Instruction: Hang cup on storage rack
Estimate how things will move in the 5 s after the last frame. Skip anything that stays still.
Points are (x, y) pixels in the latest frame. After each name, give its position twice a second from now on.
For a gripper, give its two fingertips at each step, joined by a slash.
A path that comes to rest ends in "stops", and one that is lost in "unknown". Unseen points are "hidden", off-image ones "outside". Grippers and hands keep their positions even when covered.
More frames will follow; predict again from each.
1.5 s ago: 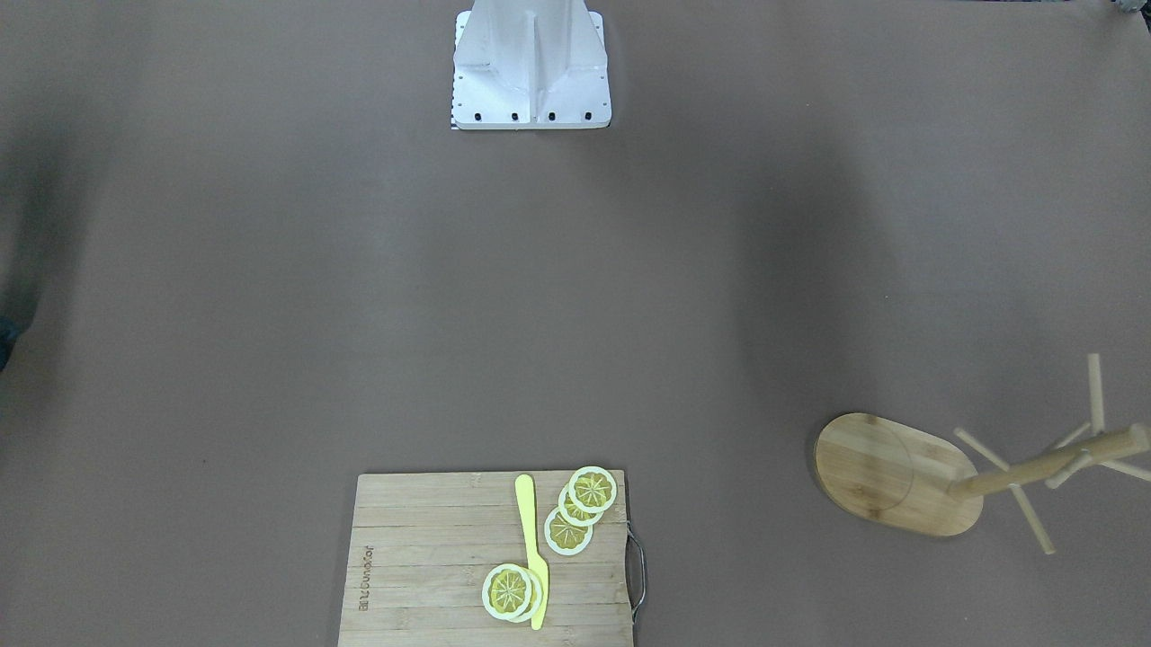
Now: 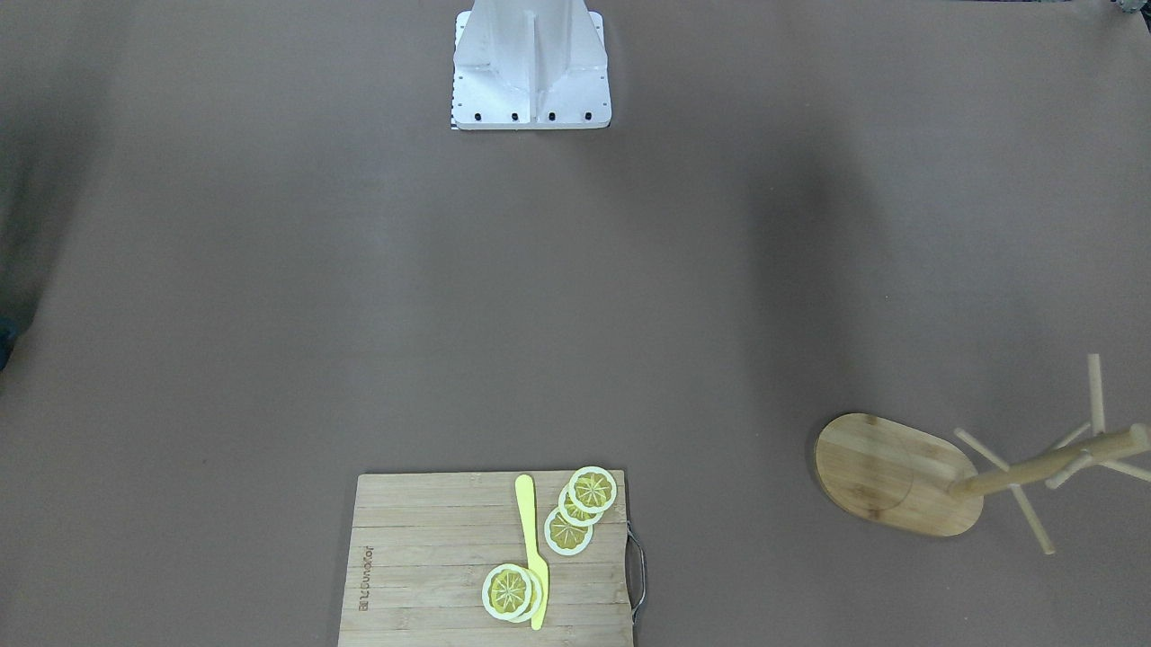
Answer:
blue mug: (2, 338) (2, 338) (2, 338) (2, 338) (2, 338) (78, 328) (254, 309) (449, 293) (504, 298) (559, 303) (567, 304)
robot's left gripper: outside outside outside outside outside outside outside outside outside outside outside/(1128, 238)
robot's right gripper: outside outside outside outside outside outside (209, 312)/(206, 313) (454, 274)/(451, 274) (519, 284)/(516, 284) (540, 281)/(507, 281) (510, 258)/(445, 259)

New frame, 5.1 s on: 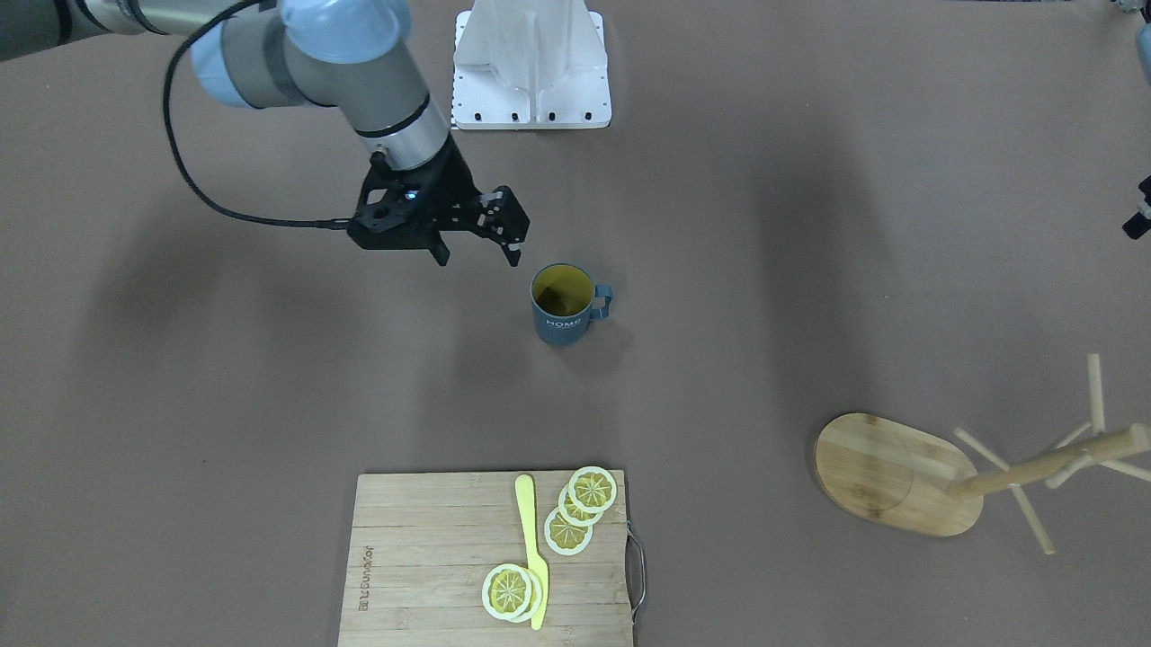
robot's left gripper: outside/(1095, 244) (955, 293)/(902, 281) (783, 303)/(726, 285) (752, 308)/(692, 270) (737, 317)/(679, 270) (696, 311)/(653, 259) (668, 317)/(634, 262) (649, 330)/(619, 279) (628, 315)/(604, 270) (613, 305)/(600, 281) (606, 304)/(597, 287)
robot's right gripper: (476, 263)/(411, 263) (295, 307)/(223, 310) (163, 329)/(85, 334) (114, 342)/(34, 347) (82, 351)/outside (68, 367)/outside (48, 378)/outside stops

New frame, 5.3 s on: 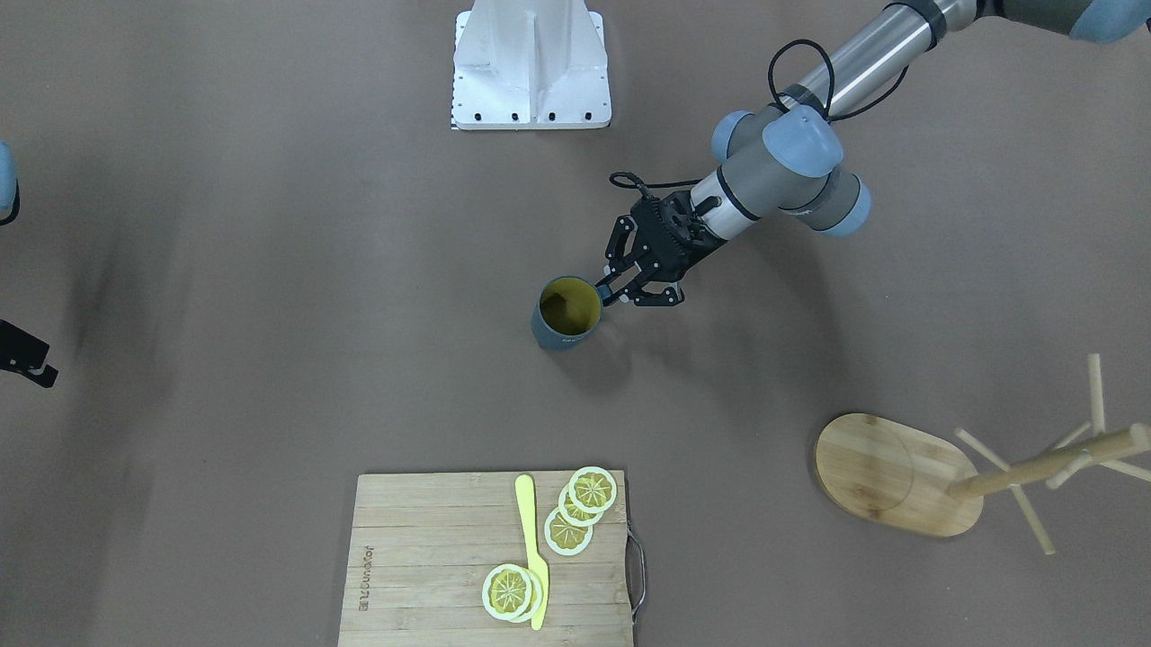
blue mug: (568, 313) (610, 326) (651, 339) (756, 371) (879, 408) (955, 440) (996, 466) (1017, 478) (1028, 480) (1035, 483) (1037, 486)
robot's left gripper: (606, 300)/(599, 288) (634, 301)/(624, 289) (727, 315)/(716, 305) (830, 329)/(823, 321) (899, 357)/(902, 352) (933, 390)/(947, 390) (969, 406)/(990, 407) (997, 416)/(1020, 418) (1006, 422)/(1030, 425) (1015, 419)/(1039, 423) (999, 406)/(1065, 415)

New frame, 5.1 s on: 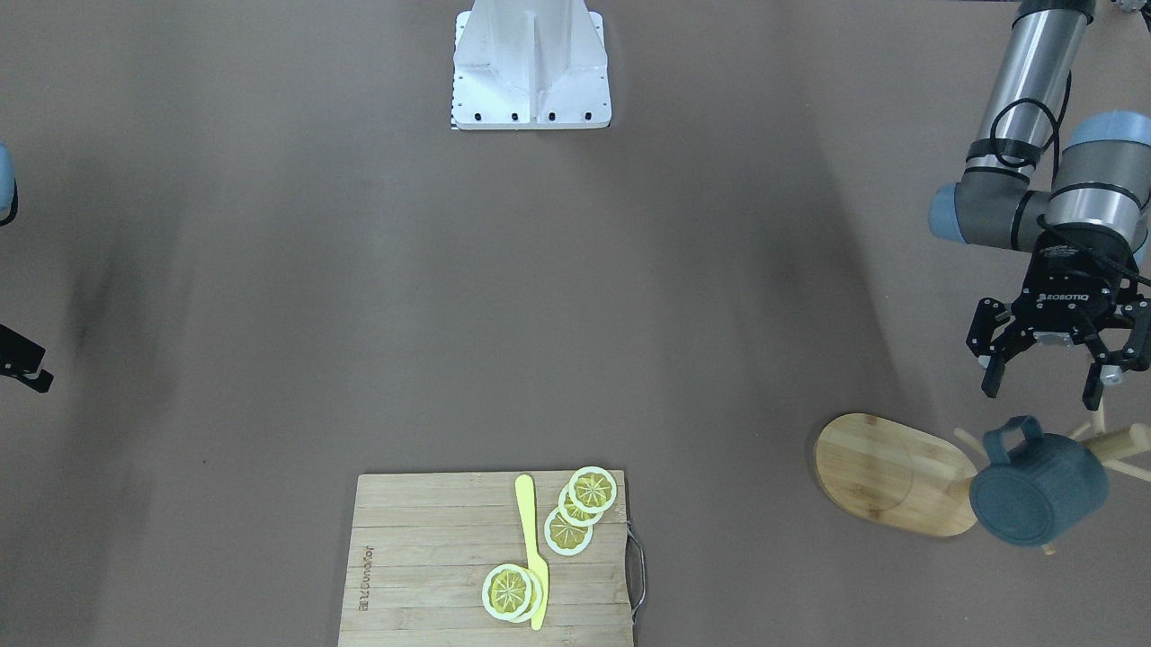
robot's left gripper: (994, 399)/(1076, 409) (1007, 341)/(1108, 342) (1020, 316)/(1075, 295) (1097, 341)/(1081, 309) outside outside outside outside outside outside outside
robot's right gripper: (44, 385)/outside (44, 385)/outside (44, 386)/outside (39, 392)/outside (31, 397)/outside (27, 398)/outside (26, 398)/outside (22, 392)/outside outside outside outside

